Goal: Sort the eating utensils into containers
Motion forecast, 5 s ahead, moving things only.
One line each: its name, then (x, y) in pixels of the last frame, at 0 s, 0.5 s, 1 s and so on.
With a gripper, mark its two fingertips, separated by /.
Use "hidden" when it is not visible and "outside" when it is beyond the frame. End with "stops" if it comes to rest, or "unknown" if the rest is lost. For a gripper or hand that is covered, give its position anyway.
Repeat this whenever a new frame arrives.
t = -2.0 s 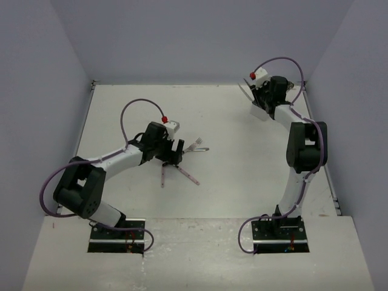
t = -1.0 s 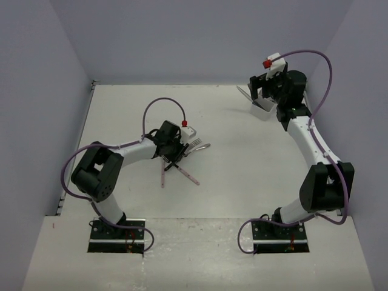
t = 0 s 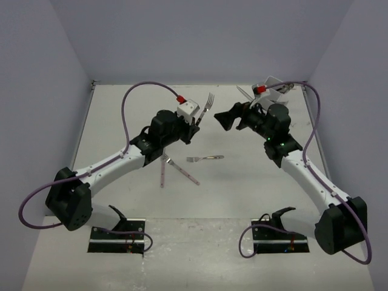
dark-handled fork: (202, 115) (214, 107) (243, 86) (280, 70) (272, 76) (262, 89) (260, 92) stops
pink-handled fork: (181, 170) (181, 170) (181, 170) (181, 170) (181, 170) (181, 170) (181, 170) (181, 170) (181, 170) (181, 167) (182, 156)
robot's left gripper: (198, 127)/(199, 128) (209, 123)/(210, 124) (187, 114)/(207, 123) (160, 134)/(181, 135) (161, 135)/(182, 136) (160, 137)/(180, 138) (154, 141)/(175, 140) (156, 168)/(176, 164) (174, 170)/(192, 167) (179, 169)/(180, 168) (178, 159)/(178, 159)
robot's right gripper: (216, 114)/(231, 108) (204, 115)/(206, 115) (240, 84)/(241, 84) (280, 70)/(280, 70) (271, 77)/(272, 77) (264, 89)/(267, 88) (257, 86)/(273, 80) (243, 92)/(265, 91) (256, 114)/(278, 119) (263, 113)/(285, 119) (244, 116)/(265, 119)

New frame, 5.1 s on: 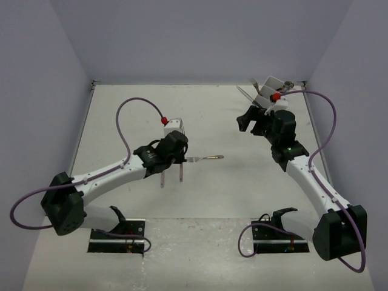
pink-handled fork: (182, 155) (200, 138) (205, 136) (238, 102) (251, 91) (262, 81) hidden (264, 89) stops
pink-handled knife: (162, 164) (162, 164) (162, 164) (162, 164) (162, 164) (162, 164) (162, 164) (163, 164) (165, 164) (187, 135) (204, 125)
robot's left gripper: (182, 153)/(182, 153) (202, 136)/(202, 136) (207, 137)/(208, 138) (187, 128)/(207, 135) (160, 139)/(180, 139) (158, 145)/(177, 145) (158, 145)/(177, 145) (154, 159)/(172, 159) (165, 171)/(165, 171) (182, 147)/(182, 147) (199, 138)/(199, 138)
robot's right gripper: (238, 118)/(256, 120) (205, 136)/(217, 131) (203, 130)/(205, 130) (231, 99)/(231, 99) (261, 65)/(262, 65) (261, 78)/(262, 78) (255, 79)/(272, 73) (248, 95)/(269, 92) (248, 107)/(268, 107) (217, 129)/(232, 124) (199, 133)/(208, 129)

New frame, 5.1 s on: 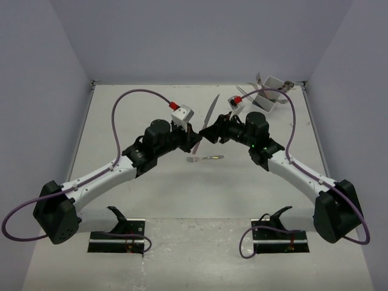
pink-handled knife: (206, 124) (223, 113) (262, 94) (276, 88) (275, 89) (265, 92) (256, 95) hidden (254, 96) stops
silver fork: (205, 158) (205, 158) (205, 158) (205, 158) (205, 158) (205, 158) (205, 158) (205, 158) (205, 157) (209, 143) (262, 77)
robot's left gripper: (201, 136)/(201, 136) (198, 125)/(215, 136) (188, 118)/(208, 126) (174, 114)/(193, 119) (172, 115)/(192, 120) (169, 114)/(189, 119) (166, 116)/(186, 120) (160, 129)/(180, 131) (149, 141)/(169, 139) (144, 140)/(165, 137) (141, 137)/(162, 133)
robot's right gripper: (200, 132)/(206, 129) (209, 123)/(209, 122) (272, 86)/(272, 86) (275, 89)/(276, 90) (274, 91)/(275, 91) (271, 92)/(273, 93) (259, 91)/(270, 96) (210, 119)/(224, 104) (203, 166)/(208, 151) (207, 153)/(207, 153) (277, 66)/(277, 66)

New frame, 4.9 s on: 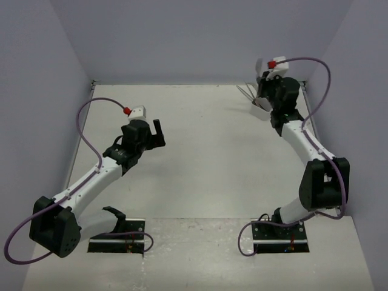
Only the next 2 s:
silver fork: (258, 80) (274, 69) (268, 81) (264, 89) (264, 90)
robot's left gripper: (142, 139)/(162, 136) (141, 131)/(161, 127) (139, 131)/(159, 127) (138, 130)/(158, 125) (130, 136)/(150, 131)
robot's right gripper: (257, 79)/(257, 79) (277, 65)/(277, 65) (267, 77)/(268, 76) (256, 86)/(273, 81) (280, 96)/(301, 105)

